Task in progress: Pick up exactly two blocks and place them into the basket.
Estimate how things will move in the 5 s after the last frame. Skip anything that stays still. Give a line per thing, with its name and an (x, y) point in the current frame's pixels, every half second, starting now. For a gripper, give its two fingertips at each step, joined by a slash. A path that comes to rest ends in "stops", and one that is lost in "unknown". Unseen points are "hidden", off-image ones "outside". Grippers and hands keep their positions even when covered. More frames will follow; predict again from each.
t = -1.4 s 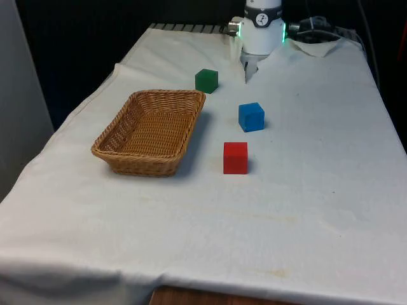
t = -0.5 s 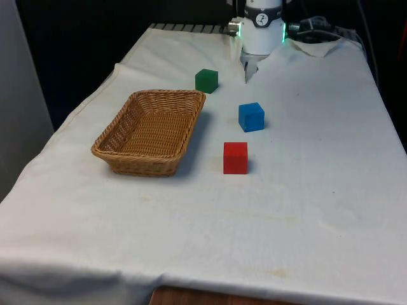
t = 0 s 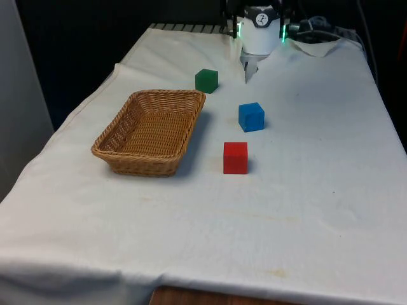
blue block: (251, 117) (251, 117) (251, 117) (251, 117) (251, 117) (251, 117) (250, 110) (247, 102) (245, 94) (230, 82) (212, 75)
black two-finger gripper: (235, 37)/(281, 37) (237, 55)/(282, 55) (240, 73)/(283, 73) (241, 90)/(282, 89) (234, 101)/(273, 100) (227, 113)/(264, 110) (227, 110)/(261, 108) (229, 105)/(259, 103) (231, 99)/(257, 97) (217, 88)/(242, 87) (200, 81)/(225, 81)

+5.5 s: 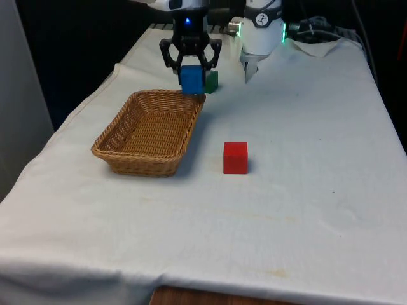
blue block: (192, 79) (177, 90) (171, 104) (168, 100) (169, 111) stops
black two-finger gripper: (180, 85)/(204, 85) (166, 93)/(189, 95) (160, 105)/(182, 109) (156, 102)/(181, 106) (149, 98)/(185, 101) (152, 91)/(190, 94) (154, 86)/(194, 88) (156, 83)/(198, 87) (164, 87)/(207, 93) (183, 95)/(227, 101) (201, 107)/(248, 113)

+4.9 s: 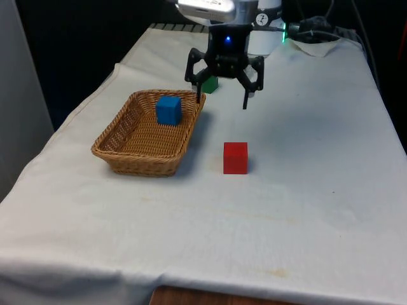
red block: (235, 158) (235, 158) (235, 158) (237, 158) (240, 157) (244, 157) (241, 158) stops
black two-finger gripper: (198, 102)/(245, 109) (212, 124)/(258, 129) (223, 144)/(269, 147) (225, 152)/(268, 155) (230, 152)/(265, 160) (239, 151)/(259, 164) (230, 149)/(253, 152) (223, 139)/(247, 139) (220, 136)/(251, 137) (218, 137)/(257, 137) (217, 137)/(263, 137)

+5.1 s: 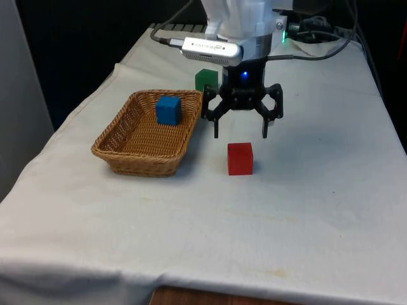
red block: (240, 159) (240, 159) (244, 158) (253, 158) (258, 151) (256, 133) (242, 116) (222, 104) (202, 104) (180, 111) (162, 117)
black two-finger gripper: (216, 137)/(265, 137) (223, 149)/(269, 146) (230, 159)/(275, 155) (239, 167)/(273, 163) (245, 163)/(272, 158) (242, 146)/(270, 141) (229, 129)/(258, 125) (208, 118)/(238, 114) (188, 116)/(217, 115) (167, 121)/(195, 123) (149, 127)/(177, 130)

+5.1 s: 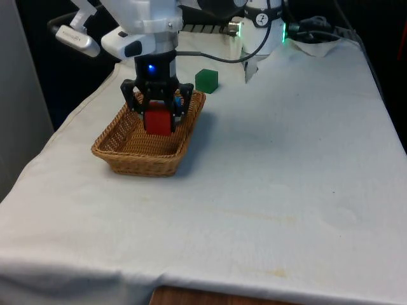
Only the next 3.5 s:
red block: (158, 119) (147, 134) (144, 141) stops
black two-finger gripper: (146, 128)/(173, 132) (135, 140)/(161, 146) (126, 142)/(163, 147) (119, 131)/(159, 137) (116, 117)/(159, 123) (125, 100)/(170, 106) (151, 97)/(198, 102) (167, 100)/(214, 104)

